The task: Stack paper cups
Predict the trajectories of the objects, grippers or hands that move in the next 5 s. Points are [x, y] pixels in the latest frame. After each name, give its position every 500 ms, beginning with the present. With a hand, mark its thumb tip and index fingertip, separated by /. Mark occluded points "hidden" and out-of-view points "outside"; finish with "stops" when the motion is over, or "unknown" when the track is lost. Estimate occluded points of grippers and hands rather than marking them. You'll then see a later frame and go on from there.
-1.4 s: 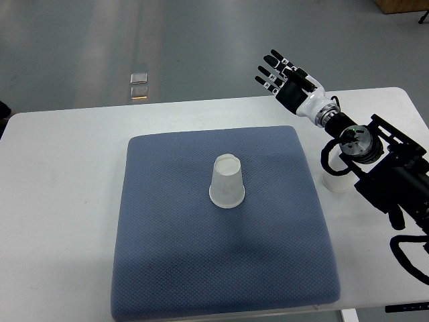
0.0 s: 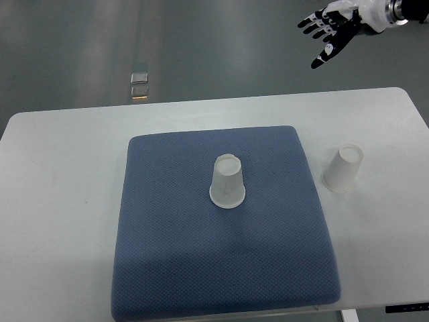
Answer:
white paper cup: [343, 170] [343, 170] [343, 170] [343, 170] [343, 170] [342, 170] [340, 170] [341, 126] [356, 50] [308, 69] [279, 97]
black and white robot hand: [312, 67]/[299, 26] [399, 80]/[370, 36] [407, 111]/[376, 70] [384, 141]/[357, 103] [357, 159]/[336, 122] [353, 166]/[334, 135] [347, 166]/[334, 147] [351, 123]/[337, 108] [371, 47]/[351, 28] [321, 67]/[299, 49] [290, 94]/[268, 78]

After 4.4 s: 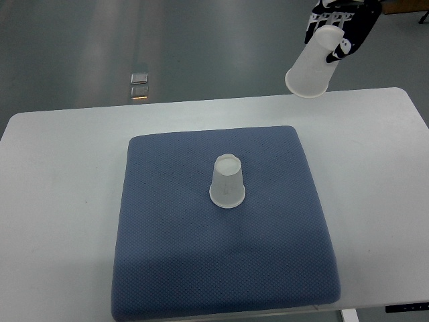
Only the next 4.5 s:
white paper cup: [314, 63] [285, 91] [256, 119] [227, 147] [227, 157] [227, 168] [227, 175] [227, 177] stops
black and white robot hand: [328, 61]/[306, 43] [296, 88]/[274, 72] [265, 115]/[243, 101] [233, 142]/[211, 130] [232, 148]/[208, 132] [232, 154]/[204, 135] [227, 139]/[202, 117] [216, 96]/[201, 69] [205, 52]/[200, 20] [253, 41]/[245, 17]

